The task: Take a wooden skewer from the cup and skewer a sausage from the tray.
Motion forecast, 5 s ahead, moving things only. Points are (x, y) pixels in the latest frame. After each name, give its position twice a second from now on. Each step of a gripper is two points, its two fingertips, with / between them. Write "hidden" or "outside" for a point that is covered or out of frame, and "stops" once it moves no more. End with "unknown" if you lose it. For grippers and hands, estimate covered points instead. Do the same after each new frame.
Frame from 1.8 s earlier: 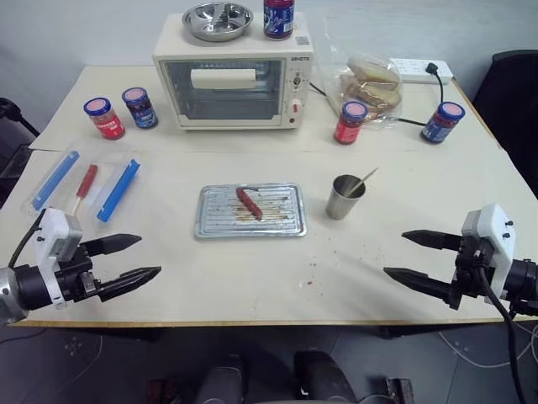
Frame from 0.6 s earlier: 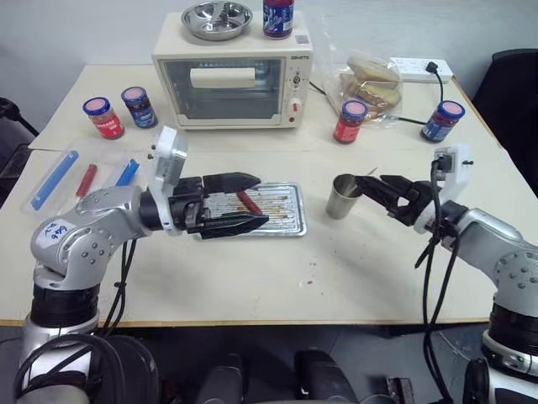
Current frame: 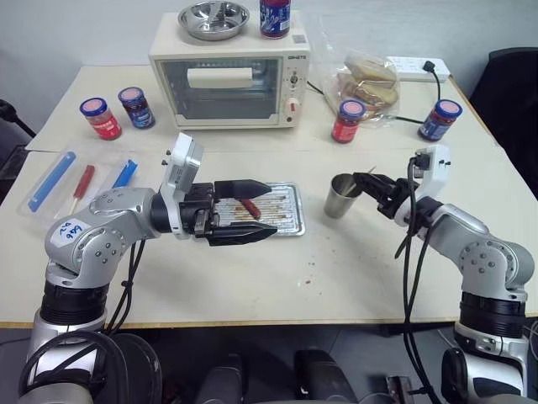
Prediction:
wooden skewer: (355, 189) (352, 184) (325, 161) (310, 147) (306, 144) (303, 141) (303, 140) (303, 138) (241, 160) (179, 182) (152, 191)
left gripper: (272, 189)/(278, 229) (272, 191)/(278, 231) (270, 166)/(285, 200) (278, 157)/(292, 179) (291, 151)/(301, 165) (298, 149)/(303, 156) (297, 138)/(307, 150) (300, 134)/(309, 145) (233, 160)/(239, 168) (166, 186)/(169, 191) (143, 194)/(145, 198)
right gripper: (367, 174)/(353, 174) (363, 167)/(357, 169) (348, 132)/(343, 134) (342, 115)/(337, 118) (340, 113)/(335, 116) (339, 108)/(334, 111) (340, 107)/(335, 110) (339, 106)/(334, 109) (318, 136)/(305, 149) (297, 165)/(277, 189) (260, 191)/(245, 215)

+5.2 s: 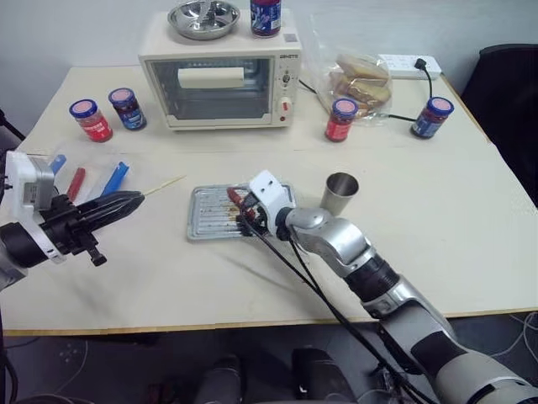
wooden skewer: (151, 191) (160, 185) (161, 182) (162, 177) (164, 177) (183, 176) (233, 233) (243, 226) (241, 224) (240, 220) (239, 218)
red sausage: (240, 204) (240, 202) (241, 201) (240, 201) (244, 202) (281, 203) (314, 235) (312, 231) (310, 230) (312, 228) (312, 226)
left gripper: (142, 194)/(145, 198) (150, 188)/(152, 193) (152, 183)/(155, 188) (152, 178)/(155, 183) (156, 177)/(158, 182) (172, 176)/(175, 181) (213, 226)/(211, 232) (227, 221)/(225, 227) (226, 218)/(224, 225) (222, 214)/(221, 221) (221, 212)/(220, 219)
right gripper: (250, 197)/(236, 220) (247, 199)/(240, 210) (248, 199)/(240, 208) (248, 198)/(242, 207) (251, 199)/(244, 208) (290, 199)/(284, 210) (324, 228)/(323, 243) (324, 225)/(321, 242) (322, 223)/(320, 241) (323, 222)/(320, 239) (323, 219)/(320, 236)

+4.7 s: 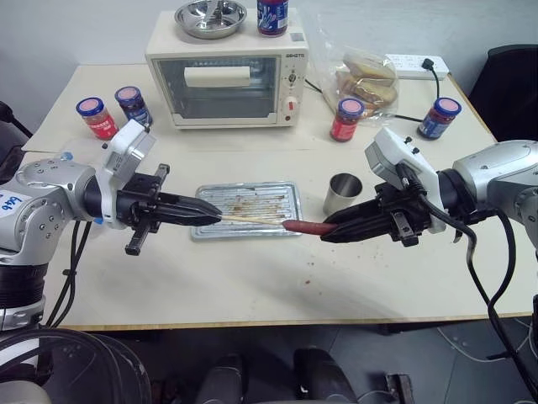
wooden skewer: (240, 219) (239, 218) (238, 216) (240, 213) (240, 212) (239, 209) (246, 212) (253, 218) (203, 209) (55, 176) (67, 196)
red sausage: (312, 228) (312, 224) (313, 221) (311, 221) (308, 216) (309, 217) (305, 220) (300, 227) (249, 201) (86, 149) (79, 164)
left gripper: (222, 213)/(221, 220) (221, 212)/(220, 219) (220, 210)/(219, 217) (220, 206)/(220, 213) (220, 206)/(219, 213) (220, 203)/(219, 209) (227, 205)/(226, 212) (235, 211)/(234, 218) (184, 209)/(186, 214) (46, 182)/(50, 186) (18, 189)/(38, 190)
right gripper: (323, 221)/(320, 238) (324, 218)/(320, 234) (324, 215)/(320, 232) (324, 215)/(320, 232) (323, 211)/(318, 228) (323, 212)/(318, 229) (319, 215)/(314, 232) (304, 220)/(305, 239) (308, 181)/(304, 210) (288, 162)/(283, 200) (279, 157)/(273, 197)

